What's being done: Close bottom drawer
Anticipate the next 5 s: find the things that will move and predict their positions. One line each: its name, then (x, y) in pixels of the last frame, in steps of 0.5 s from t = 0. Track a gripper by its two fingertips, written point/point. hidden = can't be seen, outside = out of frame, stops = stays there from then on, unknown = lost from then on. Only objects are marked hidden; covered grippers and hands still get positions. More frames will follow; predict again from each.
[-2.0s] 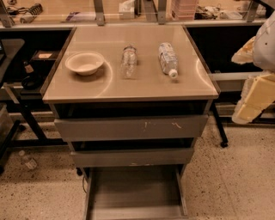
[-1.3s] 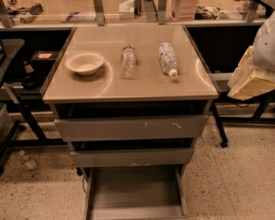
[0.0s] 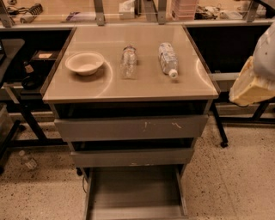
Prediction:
robot gripper with yellow padded fingers: (230, 93)/(231, 100) (226, 137)/(227, 144) (225, 174)/(226, 179) (225, 207)/(227, 209) outside outside outside outside outside outside outside

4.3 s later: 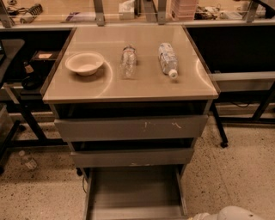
gray drawer: (135, 193) (135, 193) (135, 193) (135, 193) (135, 193) (135, 193) (135, 193) (135, 193) (135, 192) (135, 190) (135, 188)

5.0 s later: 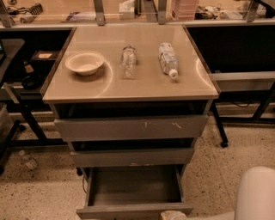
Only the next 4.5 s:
gray drawer: (135, 188) (135, 183) (134, 179) (134, 176) (134, 173) (134, 171) (134, 169) stops
robot gripper with yellow padded fingers: (163, 213)/(162, 216) (159, 203)/(158, 206) (156, 197)/(155, 200) (154, 192)/(153, 195) (151, 186)/(150, 189) (148, 183)/(147, 186) (146, 180)/(145, 183) (145, 178)/(144, 181) (147, 181)/(147, 184) (170, 177)/(169, 180)

